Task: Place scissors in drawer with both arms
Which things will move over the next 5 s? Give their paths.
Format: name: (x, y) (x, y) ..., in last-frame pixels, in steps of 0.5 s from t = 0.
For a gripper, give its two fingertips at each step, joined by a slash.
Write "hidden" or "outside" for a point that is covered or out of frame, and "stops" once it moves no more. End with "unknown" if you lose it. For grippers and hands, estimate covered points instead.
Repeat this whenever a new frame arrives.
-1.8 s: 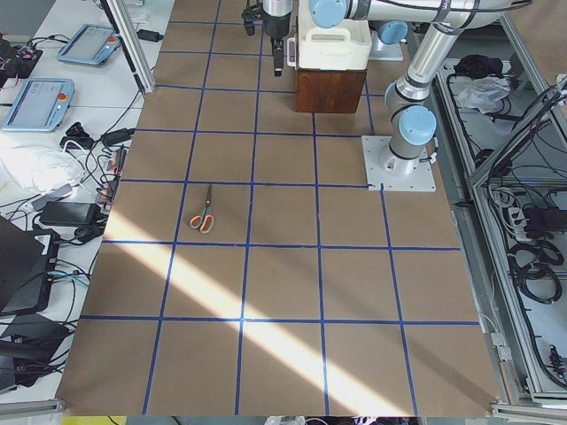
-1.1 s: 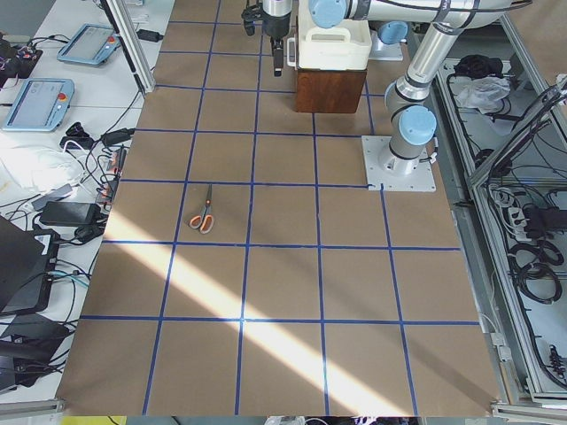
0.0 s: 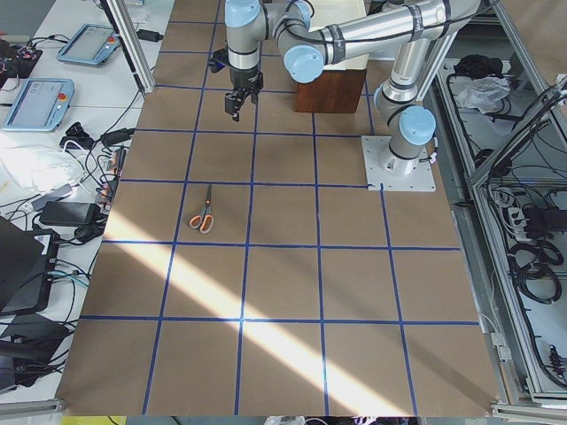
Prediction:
robot's left gripper: (237, 120)/(254, 104) (228, 144)/(250, 131) (220, 153)/(244, 143) (207, 175)/(234, 171) (199, 194)/(225, 191) (199, 202)/(224, 200) (198, 207)/(222, 205) (200, 208)/(223, 207) (200, 209)/(221, 209) (205, 210)/(215, 210) (204, 208)/(212, 208)
robot's right gripper: (268, 19)/(266, 9) (273, 28)/(257, 22) (280, 36)/(259, 35) (278, 40)/(257, 43) (279, 41)/(260, 49) (285, 43)/(267, 53) (289, 47)/(271, 56) (290, 48)/(273, 57) (292, 50)/(276, 59) (289, 54)/(279, 59) (283, 55)/(275, 59)

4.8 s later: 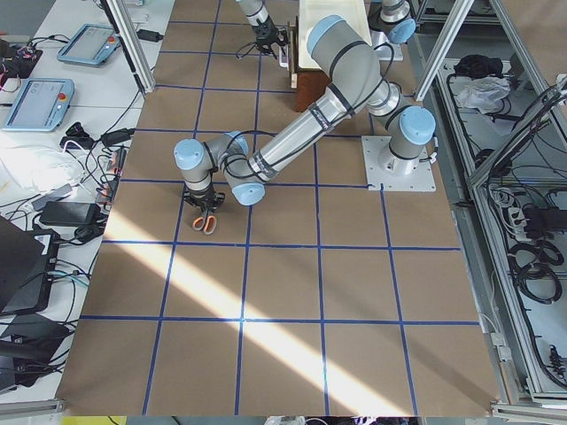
orange-handled scissors: (206, 213) (204, 203) (202, 193) (202, 180) (206, 159) (214, 135) (223, 111) (236, 90) (251, 71) (266, 52) (273, 52)
wooden drawer with white handle: (307, 57) (298, 57) (289, 57) (281, 57) (276, 57) stops
robot's left gripper: (205, 209)/(213, 210) (202, 205)/(211, 206) (201, 196)/(209, 196) (202, 176)/(211, 177) (206, 155)/(215, 156) (214, 127)/(222, 128) (223, 107)/(232, 107) (232, 90)/(240, 90) (245, 68)/(253, 67) (263, 52)/(271, 51) (274, 51)/(281, 50)
robot's right gripper: (285, 55)/(278, 59) (277, 54)/(269, 58) (269, 52)/(261, 56) (260, 51)/(252, 54) (253, 50)/(246, 53) (249, 53)/(242, 56) (246, 52)/(238, 55) (244, 40)/(234, 42) (262, 8)/(241, 6) outside outside

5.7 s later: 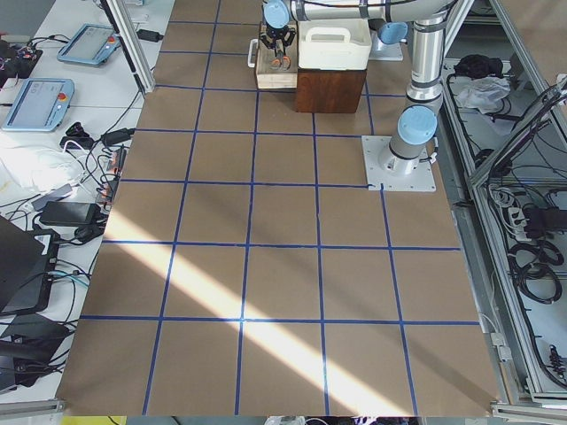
robot's left gripper: (277, 56)/(284, 55) (273, 55)/(288, 53) (264, 48)/(285, 45) (253, 42)/(274, 36) (248, 47)/(264, 33) (256, 56)/(262, 38) (263, 59)/(263, 40) (265, 75)/(264, 57) (269, 73)/(268, 56) stops

